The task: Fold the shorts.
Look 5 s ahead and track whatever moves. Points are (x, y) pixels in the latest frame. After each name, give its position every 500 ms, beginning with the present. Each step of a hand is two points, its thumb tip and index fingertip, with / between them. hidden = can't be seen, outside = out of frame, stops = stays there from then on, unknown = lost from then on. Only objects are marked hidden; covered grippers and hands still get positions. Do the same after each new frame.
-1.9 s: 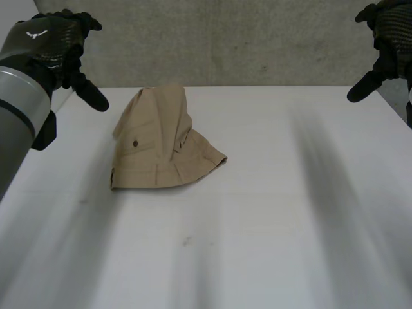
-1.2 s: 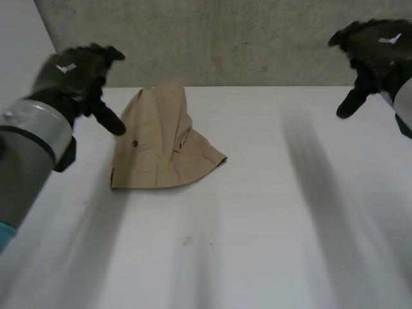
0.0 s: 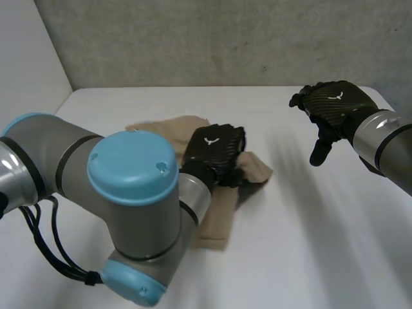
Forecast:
khaki shorts: (198, 172) (222, 178) (219, 178) (215, 175) (203, 162) (213, 175) (223, 188) (229, 196) (229, 194) (222, 186) (222, 181)
left black-gloved robot hand: (239, 179)/(243, 145) (230, 154)/(237, 83) (132, 173)/(135, 115) (140, 178)/(144, 147) (128, 127)/(133, 99) (135, 129)/(140, 84) (142, 132)/(148, 70) (157, 193)/(171, 128) (157, 231)/(167, 189) (123, 213)/(125, 156) (120, 223)/(125, 166)
right black-gloved robot hand: (315, 162)/(292, 104) (329, 147)/(309, 83) (268, 225)/(244, 161) (250, 220)/(235, 186) (273, 174)/(261, 149) (283, 165)/(270, 125) (294, 156)/(279, 102) (295, 196)/(275, 139) (288, 217)/(276, 187) (289, 198)/(281, 177) (293, 182)/(286, 162)

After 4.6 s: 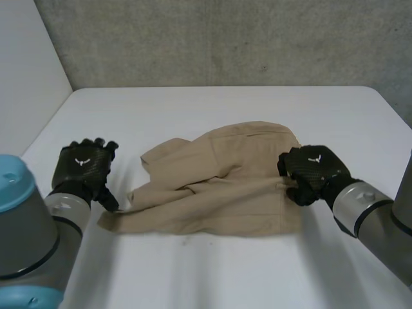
khaki shorts: (221, 184) (223, 181) (225, 177) (227, 148) (231, 101) (234, 54) (216, 107) (210, 150) (217, 172) (219, 178) (218, 178)
left black-gloved robot hand: (115, 208)/(116, 146) (122, 226)/(127, 171) (128, 245)/(139, 196) outside outside outside (140, 171)/(142, 149) (128, 171)/(128, 146) (136, 179)/(136, 155) (135, 181)/(137, 158) (133, 183)/(135, 159)
right black-gloved robot hand: (290, 193)/(282, 173) (293, 179)/(287, 159) (297, 165)/(291, 146) outside outside outside (286, 139)/(276, 118) (290, 149)/(279, 129) (283, 156)/(270, 127) (287, 158)/(271, 110) (285, 183)/(271, 148)

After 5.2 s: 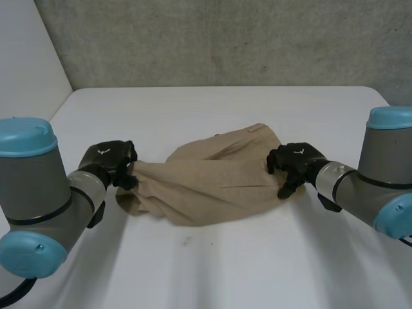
khaki shorts: (218, 178) (229, 139) (240, 95) (237, 50) (217, 97) (221, 174) (227, 190) (231, 202) stops
left black-gloved robot hand: (133, 184)/(135, 160) (106, 117)/(106, 84) (90, 76)/(89, 39) outside (117, 128)/(122, 95) (118, 218)/(127, 168) (133, 204)/(139, 160) (154, 186)/(162, 147) (171, 157)/(185, 119) (169, 154)/(187, 124) (165, 147)/(184, 121)
right black-gloved robot hand: (281, 196)/(270, 171) (313, 115)/(301, 91) (332, 67)/(319, 42) outside (316, 114)/(303, 90) (301, 212)/(282, 184) (314, 240)/(287, 213) (322, 240)/(289, 201) (314, 211)/(285, 155) (308, 209)/(282, 156) (308, 218)/(281, 165)

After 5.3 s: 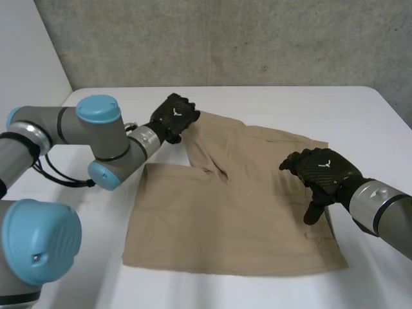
left black-gloved robot hand: (177, 140)/(198, 116) (174, 153)/(196, 131) (183, 145)/(205, 114) (175, 149)/(195, 125) (158, 164)/(181, 140) (148, 152)/(166, 124) (168, 156)/(179, 136) (163, 158)/(172, 142) (158, 159)/(170, 139) (162, 151)/(170, 135) (162, 157)/(170, 143)

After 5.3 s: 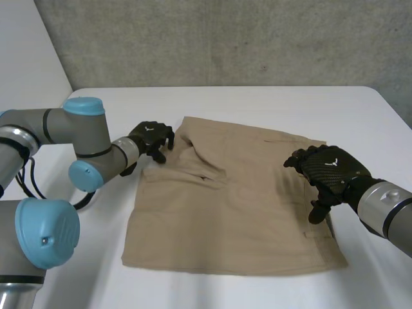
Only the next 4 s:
left black-gloved robot hand: (163, 161)/(171, 147) (150, 190)/(163, 164) (138, 219)/(156, 181) (126, 248)/(149, 198) (129, 276)/(148, 234) (131, 267)/(145, 238) (131, 271)/(148, 235) (130, 275)/(150, 232) (130, 279)/(153, 230)
right black-gloved robot hand: (313, 221)/(286, 165) (321, 239)/(292, 184) (329, 257)/(298, 203) (337, 276)/(304, 221) (328, 274)/(306, 238) (324, 271)/(310, 246) (325, 265)/(314, 245) (326, 259)/(317, 243) (327, 254)/(320, 242)

